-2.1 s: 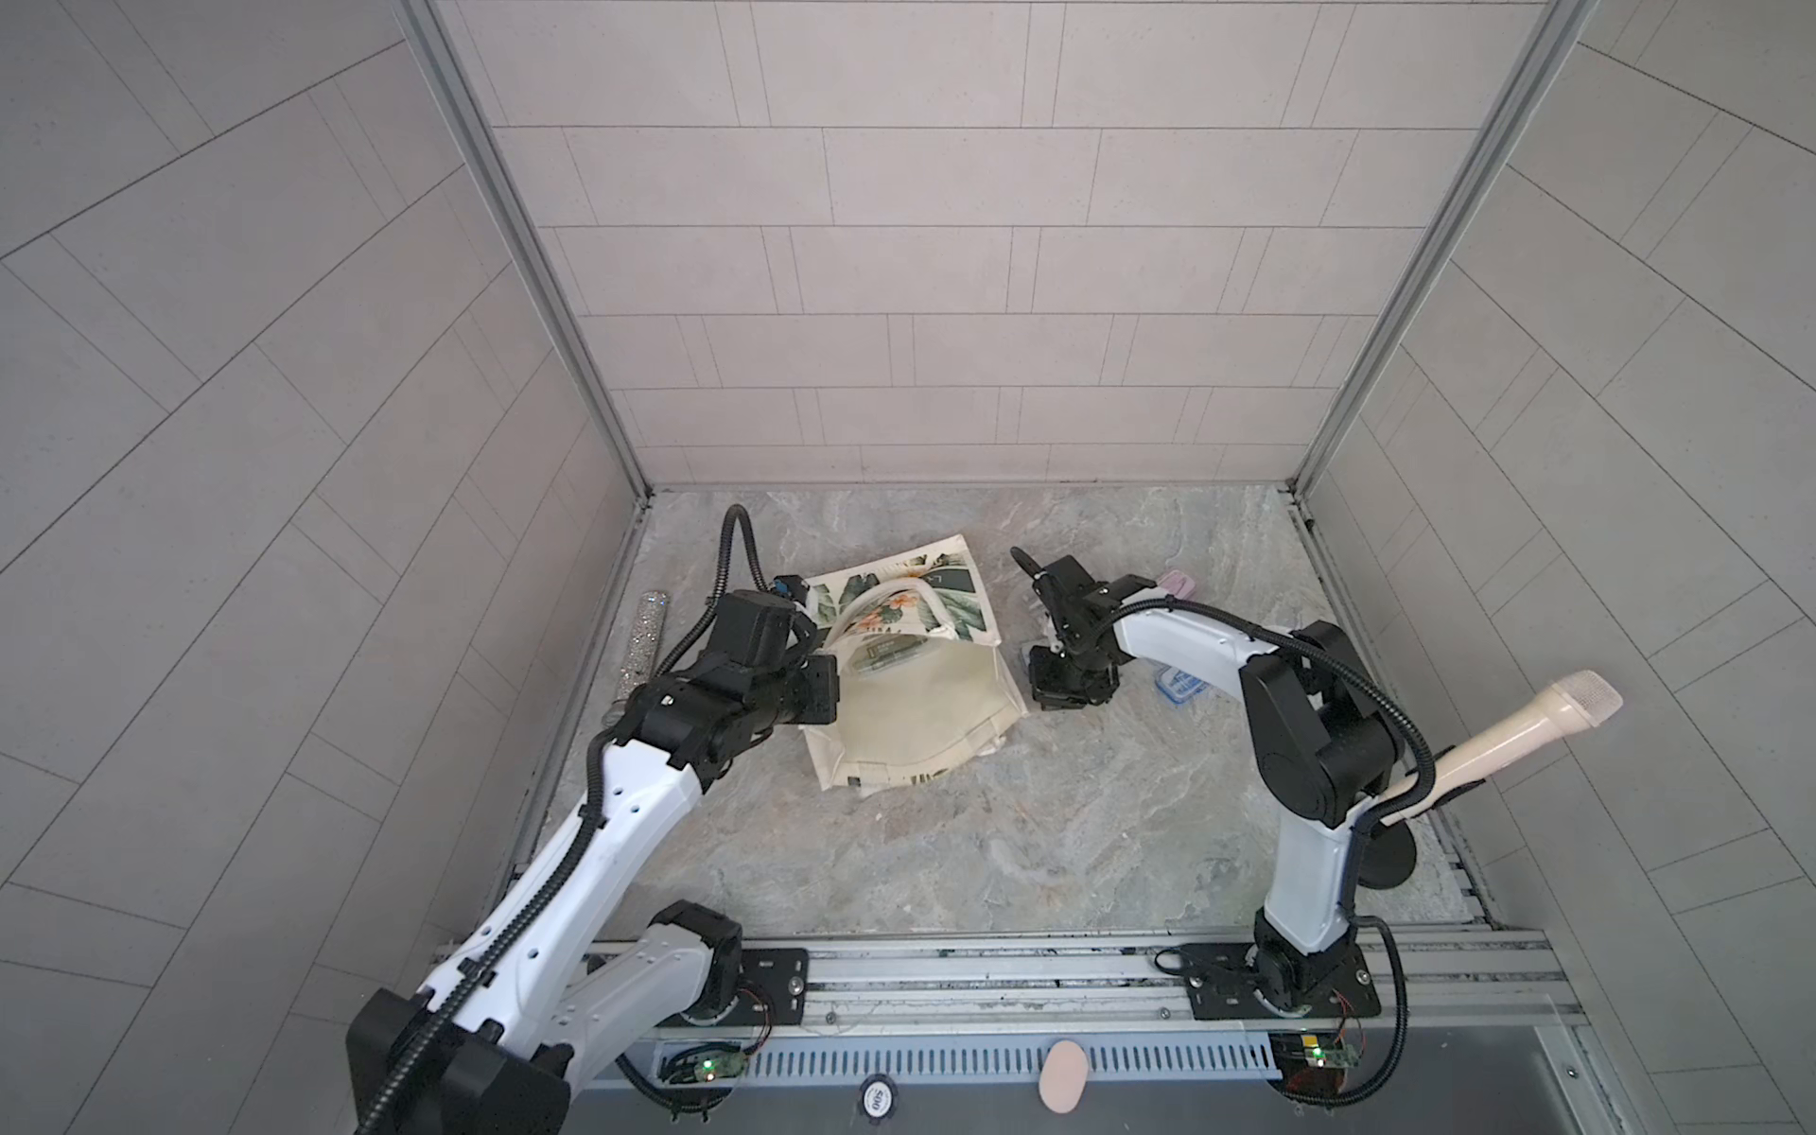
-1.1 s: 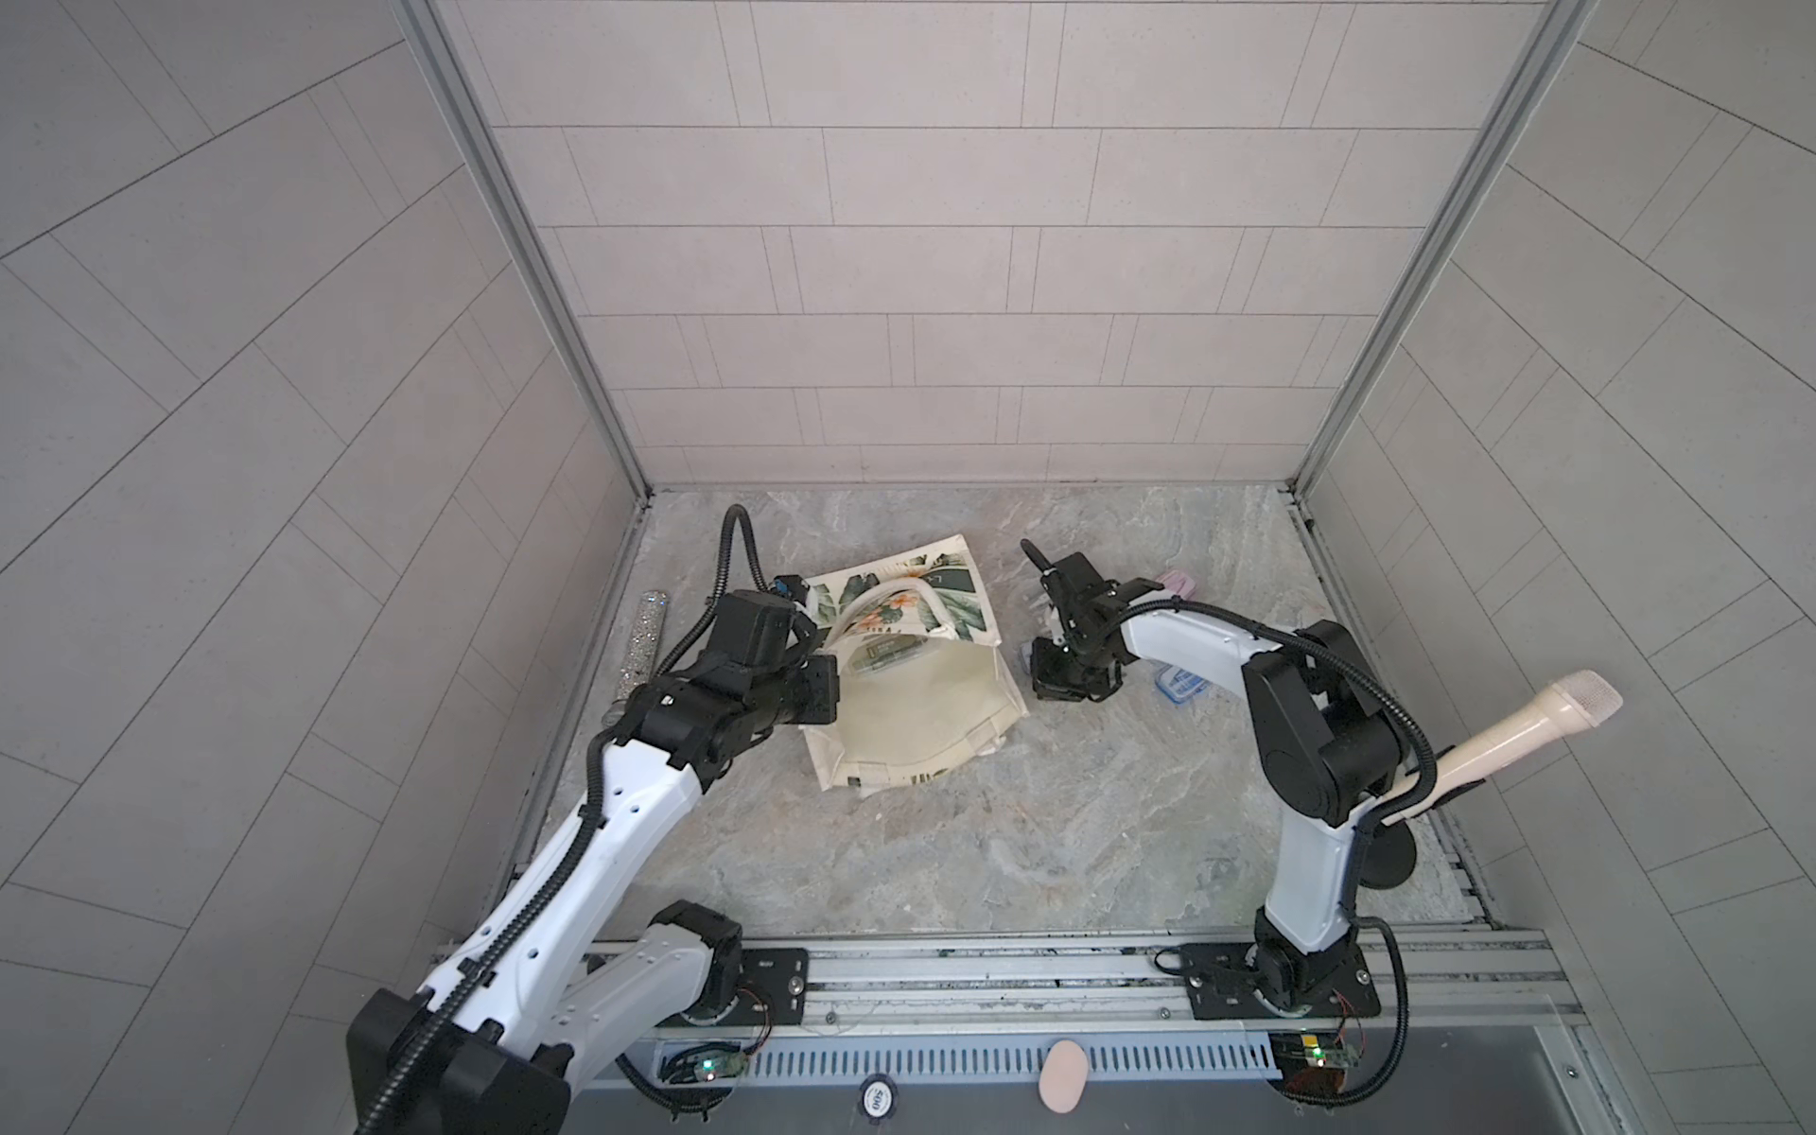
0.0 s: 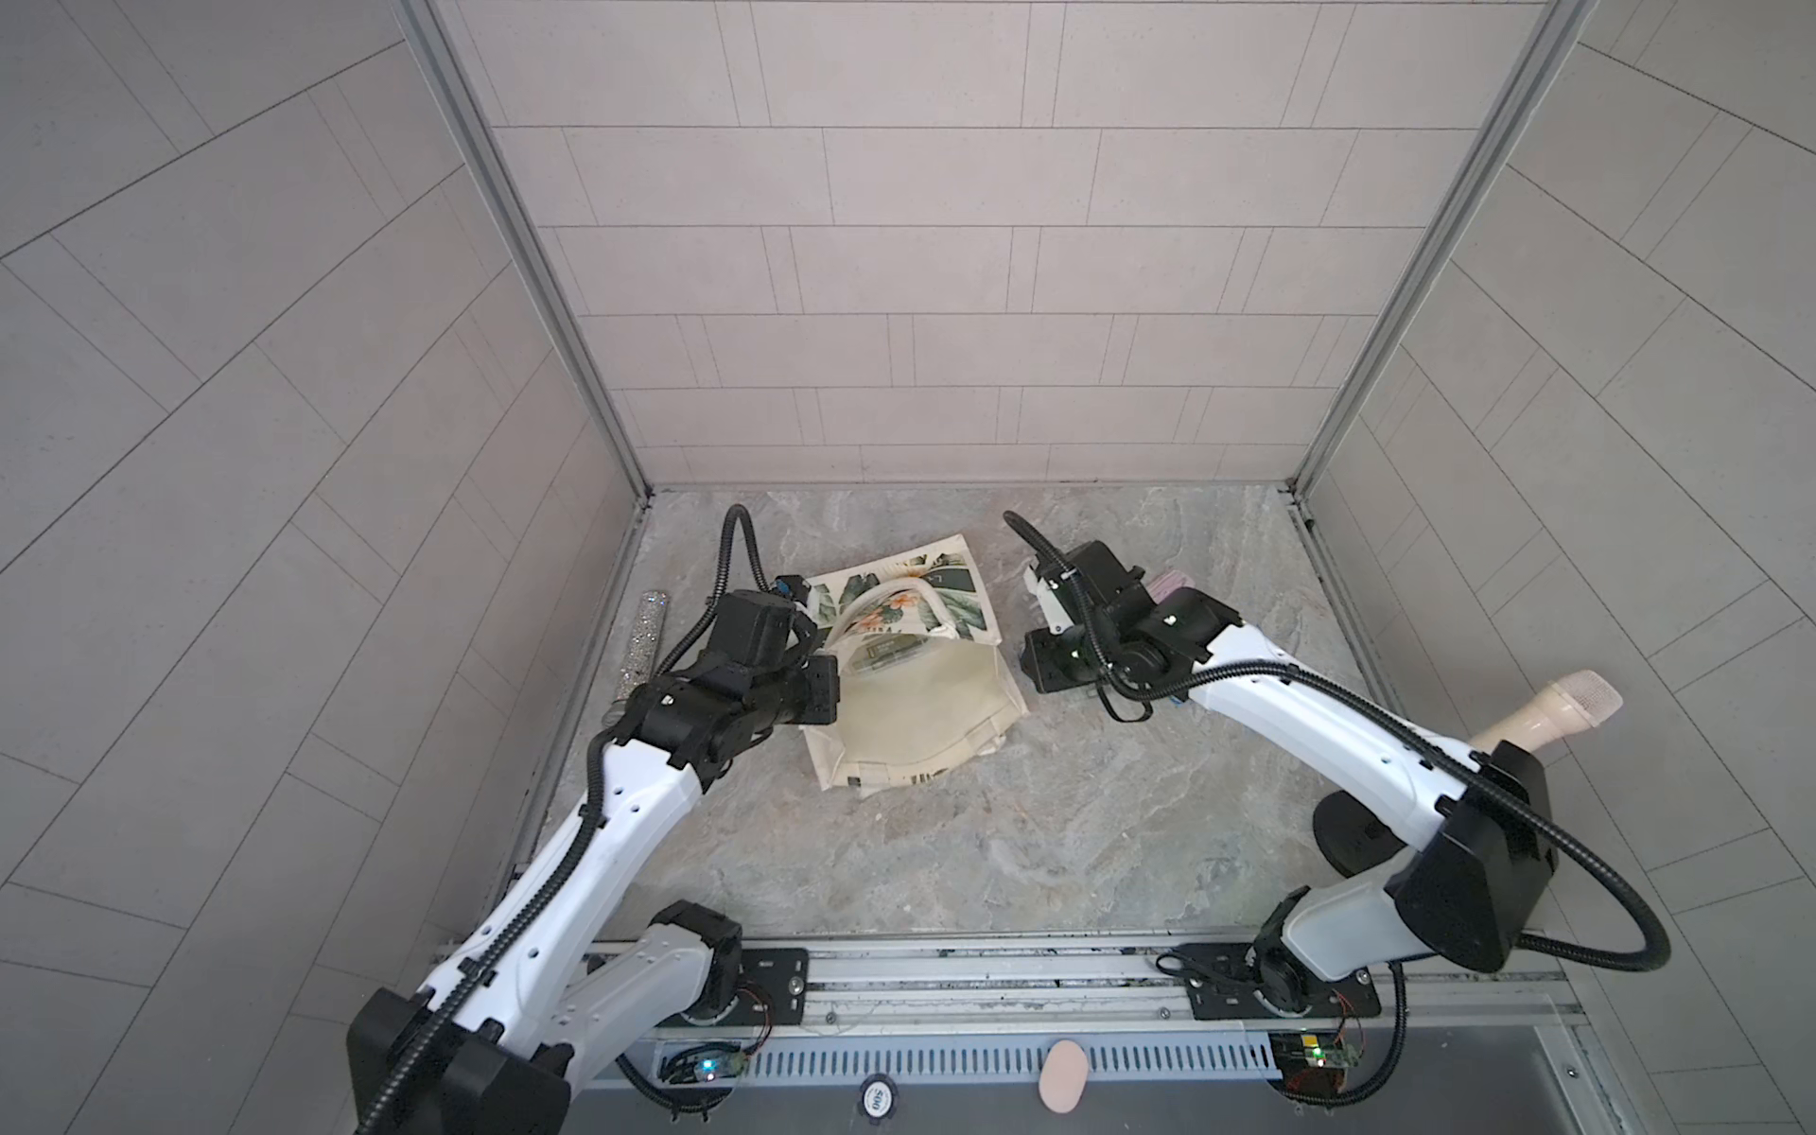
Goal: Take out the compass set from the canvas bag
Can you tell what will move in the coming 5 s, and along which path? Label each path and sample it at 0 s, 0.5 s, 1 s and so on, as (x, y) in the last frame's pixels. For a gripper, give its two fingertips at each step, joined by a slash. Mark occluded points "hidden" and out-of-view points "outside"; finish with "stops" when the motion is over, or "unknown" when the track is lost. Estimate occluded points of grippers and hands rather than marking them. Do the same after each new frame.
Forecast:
left gripper: (826, 650)/(834, 658) (828, 644)/(837, 653) (829, 640)/(838, 648) (831, 636)/(840, 644) (846, 641)/(854, 650) (848, 644)/(857, 653) (852, 653)/(860, 662) (857, 660)/(864, 668) stops
right gripper: (1027, 636)/(1024, 672) (956, 684)/(987, 732) (909, 708)/(940, 755) (894, 704)/(917, 755) (868, 701)/(877, 741) (877, 684)/(885, 721) (872, 667)/(882, 697) (875, 653)/(881, 684) (880, 640)/(878, 675) stops

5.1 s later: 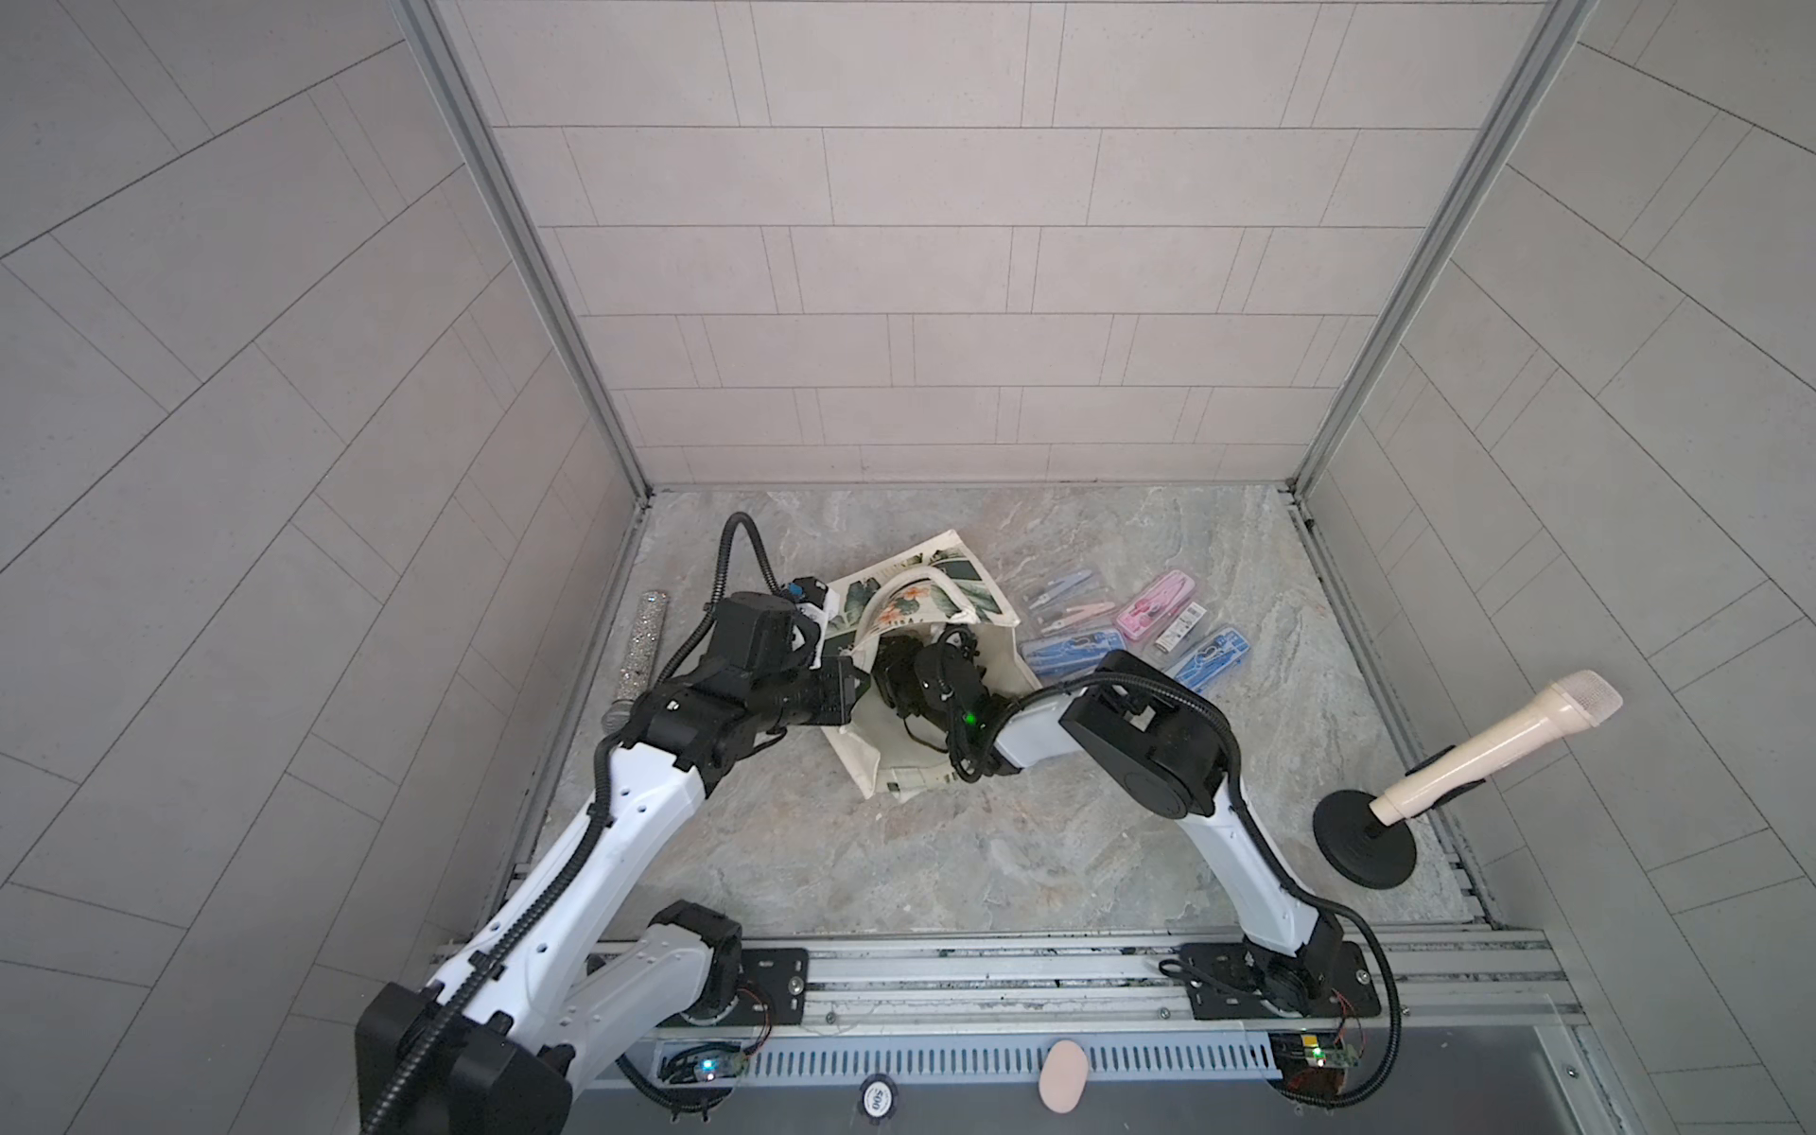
greenish clear compass case: hidden hidden (892, 674) (897, 675) (902, 675) (902, 675) hidden hidden hidden hidden (1063, 720)
right gripper: (882, 641)/(877, 672) (875, 657)/(871, 677) (884, 684)/(884, 699) (923, 716)/(923, 730) (929, 724)/(926, 745) (896, 715)/(892, 741) (889, 698)/(881, 724) (901, 684)/(890, 709) (906, 691)/(897, 708) (954, 720)/(944, 735) (1076, 739)/(1063, 755)

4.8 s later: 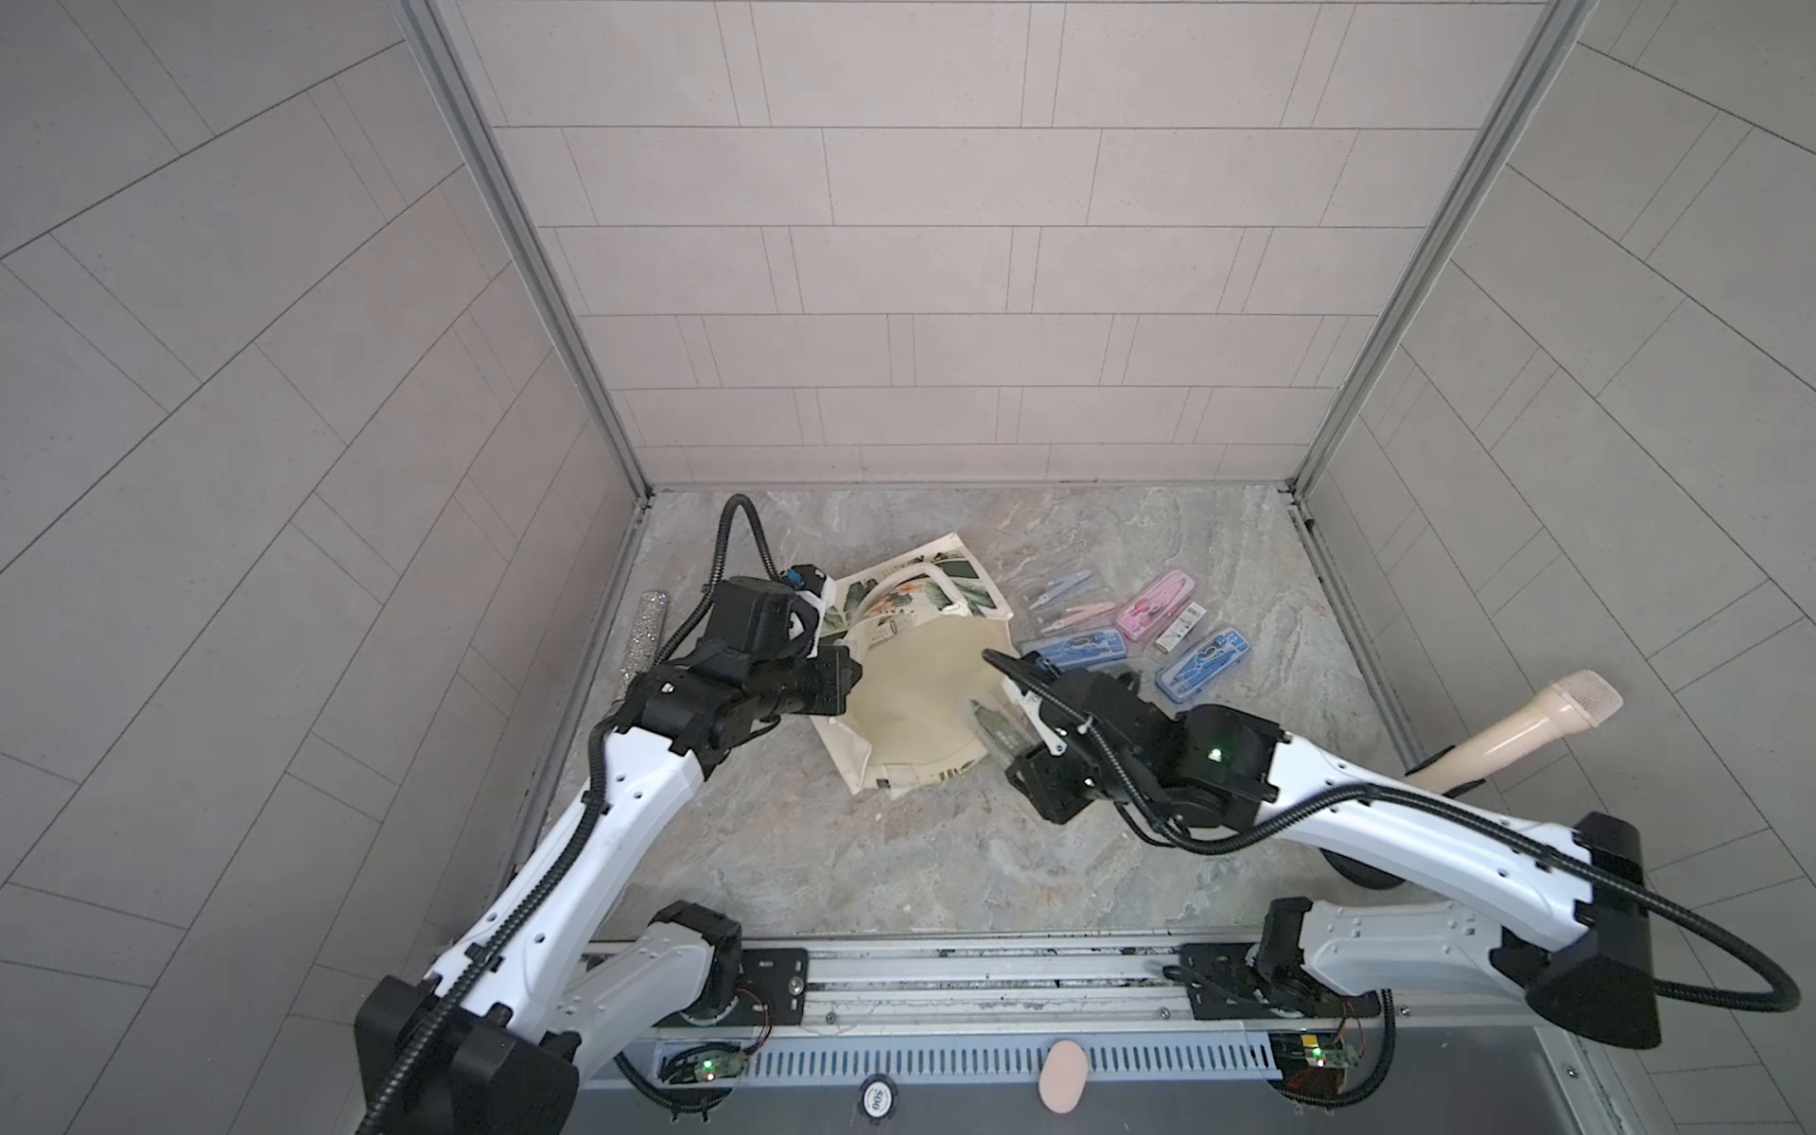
greenish clear compass case: (1004, 738) (1152, 692) hidden hidden hidden hidden hidden hidden (1118, 695) hidden hidden
right gripper: (1019, 749)/(1007, 766) (1163, 724)/(1146, 738) (1172, 726)/(1155, 746) (1142, 715)/(1124, 736) (1114, 701)/(1097, 720) (1093, 687)/(1075, 704) (1098, 673)/(1081, 693) (1108, 660)/(1091, 685) (1100, 653)/(1086, 682) (1022, 669)/(1028, 703) (944, 685)/(970, 724)

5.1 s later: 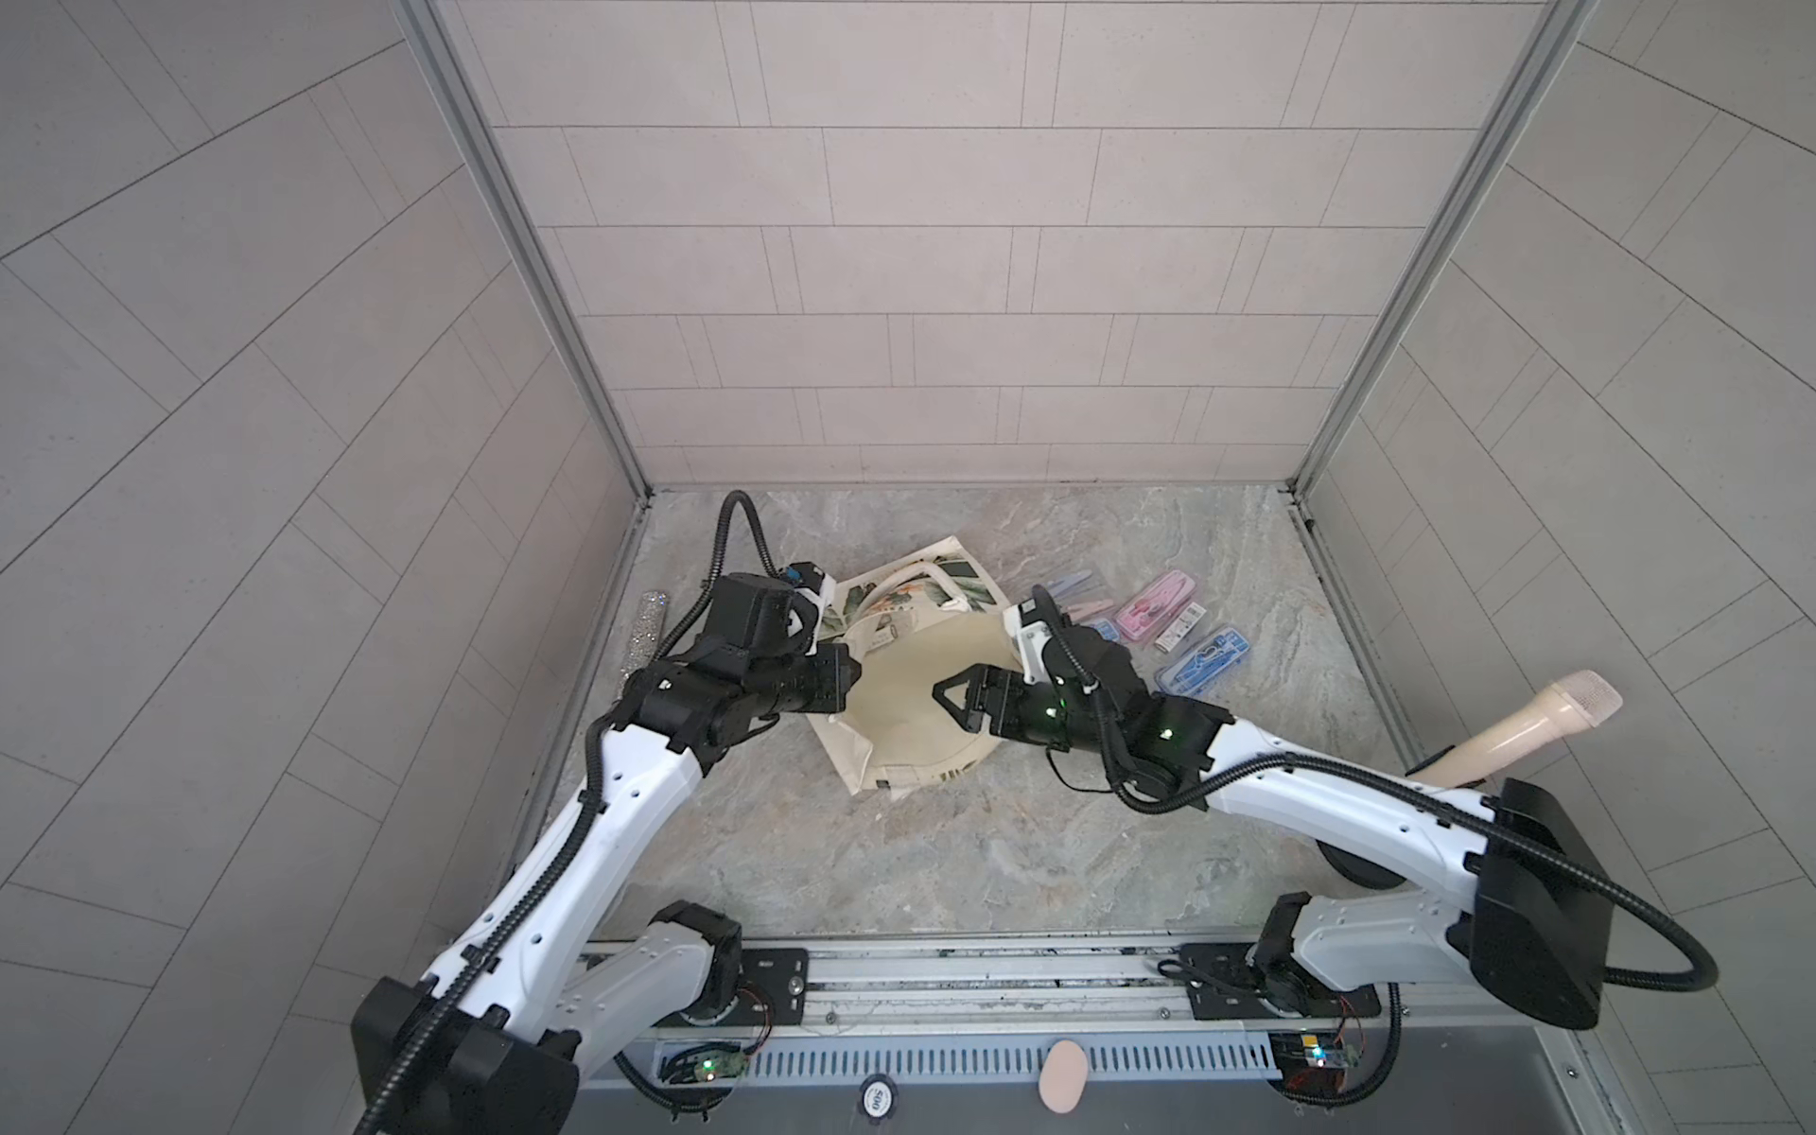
left gripper: (857, 661)/(863, 670) (861, 653)/(867, 662) (863, 654)/(868, 663) (863, 669)/(869, 677) (865, 689)/(870, 697) (868, 699)/(874, 707) (868, 706)/(874, 715) (867, 711)/(873, 719) (865, 704)/(870, 712) (858, 674)/(864, 683) (846, 645)/(854, 654)
right gripper: (934, 687)/(962, 726) (885, 684)/(912, 721) (877, 667)/(899, 709) (874, 662)/(892, 706) (874, 673)/(887, 716) (877, 676)/(885, 718) (877, 681)/(880, 718) (877, 682)/(878, 715) (878, 679)/(880, 706) (874, 668)/(875, 685) (863, 672)/(868, 688)

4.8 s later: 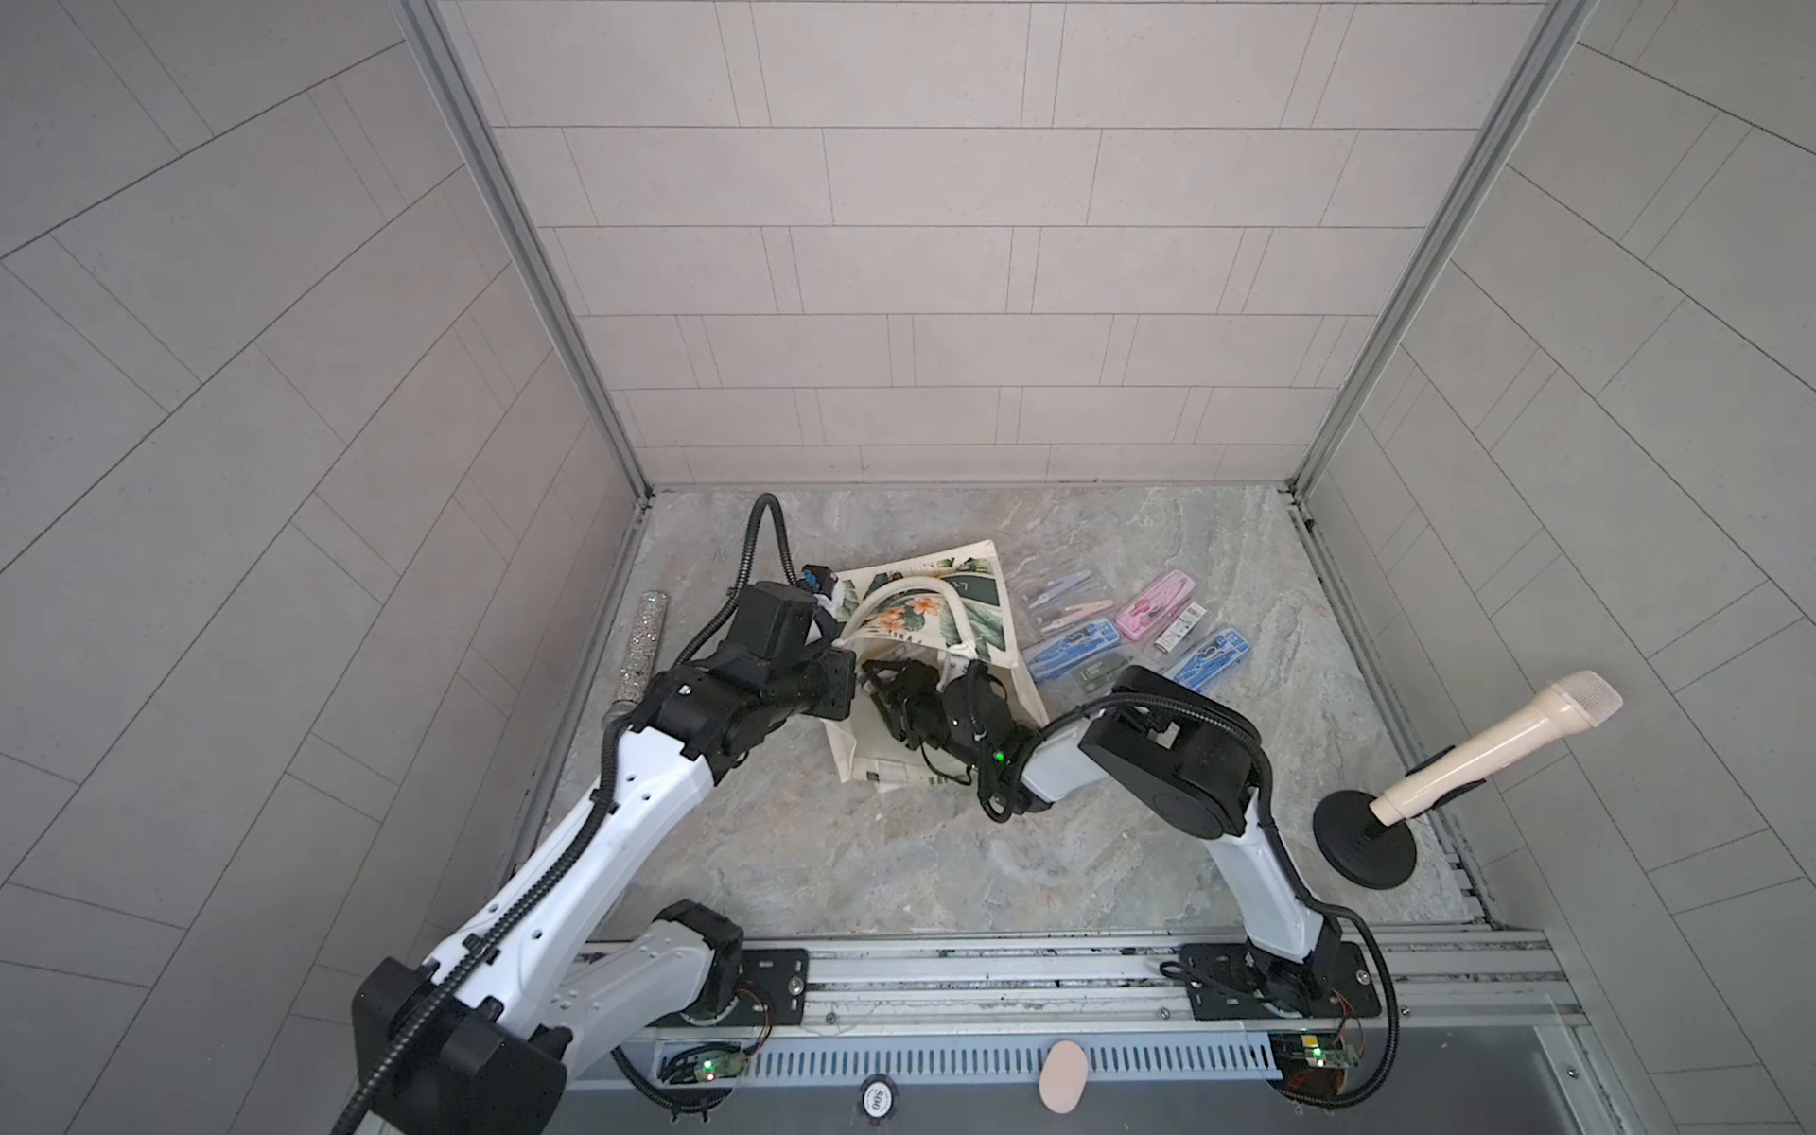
cream canvas bag with floral print: (922, 667) (917, 659) (911, 653) (911, 647) (916, 649) (917, 652) (919, 653) (919, 653) (919, 602) (902, 585) (914, 579)
clear compass case with white label: (882, 672) (885, 696) (928, 706) (1135, 683) (1161, 756) (1159, 767) (1146, 743) stops
left gripper: (848, 650)/(857, 658) (840, 636)/(849, 645) (835, 630)/(843, 639) (837, 625)/(845, 633) (837, 624)/(846, 633) (839, 624)/(848, 633) (840, 624)/(848, 633) (840, 622)/(848, 630) (843, 585)/(851, 596) (834, 570)/(840, 579) (846, 567)/(848, 579)
right gripper: (863, 664)/(866, 681) (863, 688)/(874, 702) (908, 711)/(916, 725) (1112, 686)/(1123, 703) (1138, 754)/(1150, 771) (1138, 760)/(1150, 781) (1124, 737)/(1142, 764) (1130, 721)/(1161, 763) (1135, 715)/(1180, 766) (1129, 695)/(1163, 752) (1141, 690)/(1175, 743)

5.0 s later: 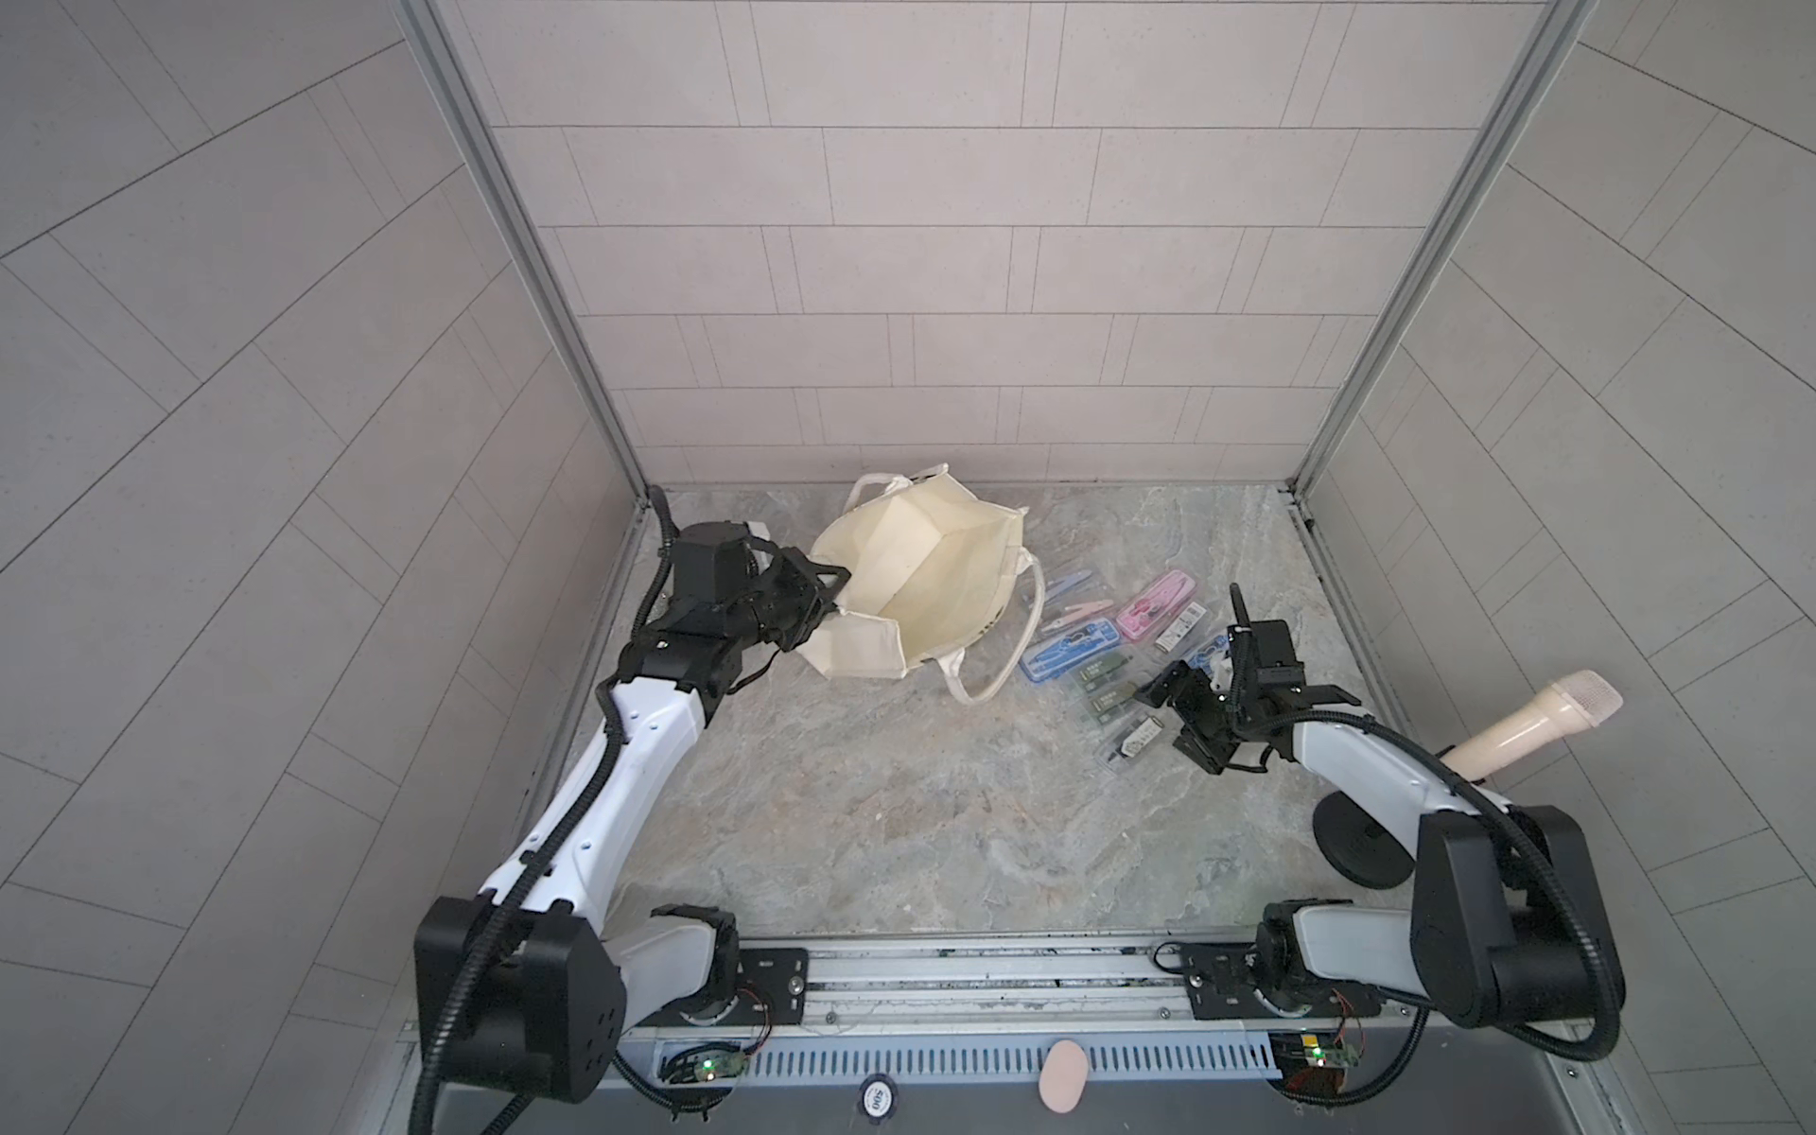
cream canvas bag with floral print: (914, 579) (886, 564) (859, 549) (831, 533) stops
left gripper: (846, 567)/(848, 579) (818, 554)/(813, 584) (791, 541)/(778, 588) (763, 528)/(743, 593) (721, 555)/(740, 580) (766, 576)/(811, 574) (690, 637)/(776, 635) (700, 664)/(791, 661) (694, 659)/(777, 656) (681, 630)/(766, 624) (684, 630)/(769, 624)
right gripper: (1141, 690)/(1175, 743) (1151, 686)/(1188, 737) (1161, 682)/(1201, 730) (1172, 678)/(1214, 724) (1229, 620)/(1235, 656) (1244, 644)/(1239, 688) (1212, 675)/(1265, 677) (1185, 665)/(1253, 662) (1174, 639)/(1242, 636) stops

